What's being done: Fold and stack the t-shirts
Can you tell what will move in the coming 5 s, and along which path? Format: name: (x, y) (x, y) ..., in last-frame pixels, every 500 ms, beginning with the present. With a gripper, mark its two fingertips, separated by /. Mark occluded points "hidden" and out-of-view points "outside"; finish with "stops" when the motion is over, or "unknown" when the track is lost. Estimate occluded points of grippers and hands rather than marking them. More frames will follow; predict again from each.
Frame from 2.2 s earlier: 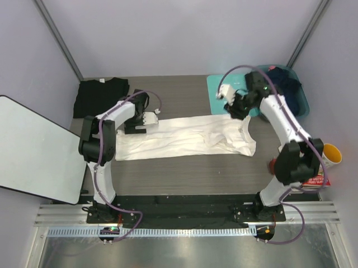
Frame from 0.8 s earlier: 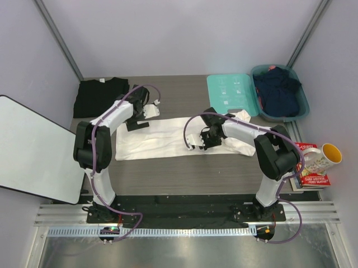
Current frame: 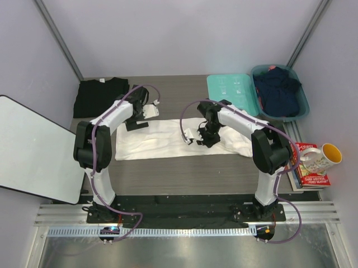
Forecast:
robot's left gripper: (124, 111)/(128, 128) (125, 111)/(129, 128) (125, 111)/(129, 128) (128, 123)/(128, 123) (131, 116)/(131, 116) (130, 124)/(130, 124) (125, 124)/(125, 124) (121, 123)/(121, 123) (121, 119)/(122, 124) (130, 119)/(130, 119) (129, 122)/(129, 122)
robot's right gripper: (208, 147)/(208, 146) (205, 151)/(203, 146) (224, 123)/(224, 121) (230, 120)/(230, 120) (240, 116)/(240, 116) (240, 116)/(240, 116) (240, 115)/(240, 115) (240, 114)/(240, 114) (239, 108)/(241, 105) (226, 134)/(226, 134) (227, 138)/(227, 138)

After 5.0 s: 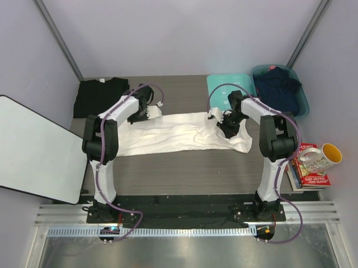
white t-shirt: (185, 132) (187, 134) (188, 134) (189, 131) (188, 125) (180, 123) (173, 121) (172, 121) (172, 121) (178, 125) (187, 133)
teal folding board: (232, 95) (232, 95) (232, 95) (232, 95) (231, 94) (228, 96) (225, 99) stops
robot's left gripper: (129, 122)/(129, 122) (128, 125)/(128, 125) (127, 123)/(127, 123) (123, 121)/(123, 121) (122, 121)/(122, 121) (121, 120)/(121, 120) (118, 118)/(118, 118) (115, 104)/(115, 104) (108, 98)/(108, 98) (110, 99)/(110, 99) (113, 100)/(113, 100)
robot's right gripper: (227, 138)/(227, 138) (232, 140)/(232, 140) (231, 120)/(231, 120) (229, 124)/(229, 124) (222, 96)/(222, 96) (201, 87)/(201, 87) (205, 75)/(205, 74) (175, 103)/(175, 103) (162, 140)/(162, 140) (172, 146)/(172, 146) (207, 163)/(207, 163)

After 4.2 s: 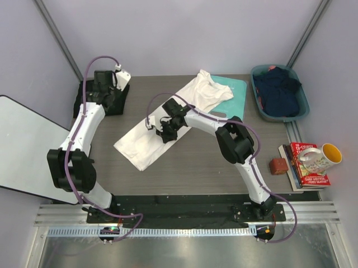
white t-shirt: (172, 121) (182, 128) (191, 136) (199, 142) (199, 142) (198, 136) (196, 127) stops
robot's left gripper: (108, 99)/(108, 99) (111, 99)/(111, 99) (115, 100)/(115, 100) (125, 103)/(125, 103) (129, 105)/(129, 105) (131, 105)/(131, 105) (133, 106)/(133, 106) (136, 103)/(144, 120) (162, 132)/(157, 151) (171, 161)/(160, 176) (178, 165)/(167, 180)
robot's right gripper: (164, 143)/(164, 143) (188, 155)/(188, 155) (213, 164)/(213, 164) (201, 101)/(201, 101) (195, 96)/(195, 96) (190, 91)/(190, 91) (188, 81)/(188, 81) (200, 82)/(211, 68) (219, 153)/(216, 136) (220, 172)/(211, 157) (212, 175)/(205, 161)

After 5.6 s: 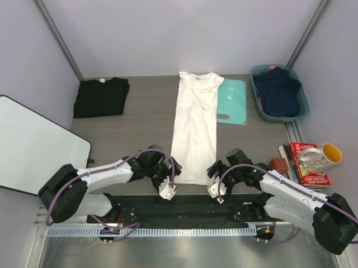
white t-shirt: (196, 127) (196, 127) (196, 127) (196, 123) (196, 115) (196, 112) (196, 110) (197, 107) stops
robot's left gripper: (181, 169)/(169, 183) (178, 174)/(171, 181) (173, 179)/(173, 179) (178, 162)/(178, 162) (175, 147)/(175, 147) (179, 130)/(179, 130) (180, 120)/(180, 120) (182, 114)/(182, 114) (180, 98)/(181, 112) (170, 98)/(172, 111) (173, 133)/(169, 146)
robot's right gripper: (216, 185)/(207, 171) (212, 184)/(206, 175) (207, 180)/(206, 180) (204, 166)/(204, 166) (209, 148)/(209, 148) (209, 132)/(209, 132) (210, 120)/(211, 120) (210, 114)/(210, 113) (217, 107)/(221, 97) (219, 106)/(224, 96) (216, 151)/(216, 140)

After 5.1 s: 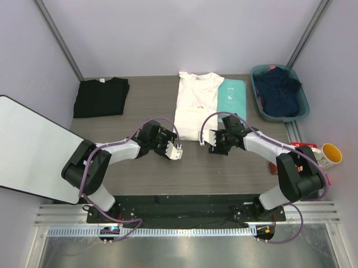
white t-shirt: (197, 106) (197, 106) (197, 106) (196, 108) (195, 112) (187, 127) (184, 138) (185, 141) (185, 139) (184, 136) (184, 134)
robot's left gripper: (173, 134)/(170, 147) (177, 128)/(174, 141) (177, 133)/(176, 138) (176, 137)/(176, 137) (173, 140)/(173, 140) (167, 151)/(167, 151) (161, 157)/(161, 157) (165, 146)/(165, 146) (164, 136)/(164, 136) (165, 124)/(165, 124) (166, 115)/(166, 119)
robot's right gripper: (215, 151)/(215, 141) (212, 151)/(212, 140) (209, 140)/(209, 138) (211, 141)/(211, 141) (211, 144)/(211, 144) (208, 151)/(208, 151) (204, 152)/(204, 152) (204, 136)/(204, 136) (202, 125)/(202, 125) (201, 117)/(201, 117) (200, 112)/(200, 103)

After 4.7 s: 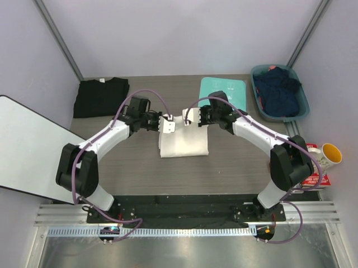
robot's left gripper: (165, 122)/(165, 122) (164, 101)/(166, 113) (161, 103)/(161, 103) (150, 135)/(157, 139) (151, 133)/(161, 132) (151, 133)/(163, 131) (150, 131)/(162, 130) (144, 130)/(156, 128) (144, 129)/(156, 126) (148, 128)/(159, 124) (160, 127)/(170, 125)
robot's right gripper: (200, 114)/(200, 114) (202, 108)/(204, 94) (214, 106)/(214, 106) (215, 113)/(222, 107) (199, 110)/(205, 108) (195, 150)/(195, 132) (181, 156)/(174, 138) (174, 158)/(169, 140) (172, 155)/(170, 141) (170, 148)/(170, 147) (167, 141)/(167, 140)

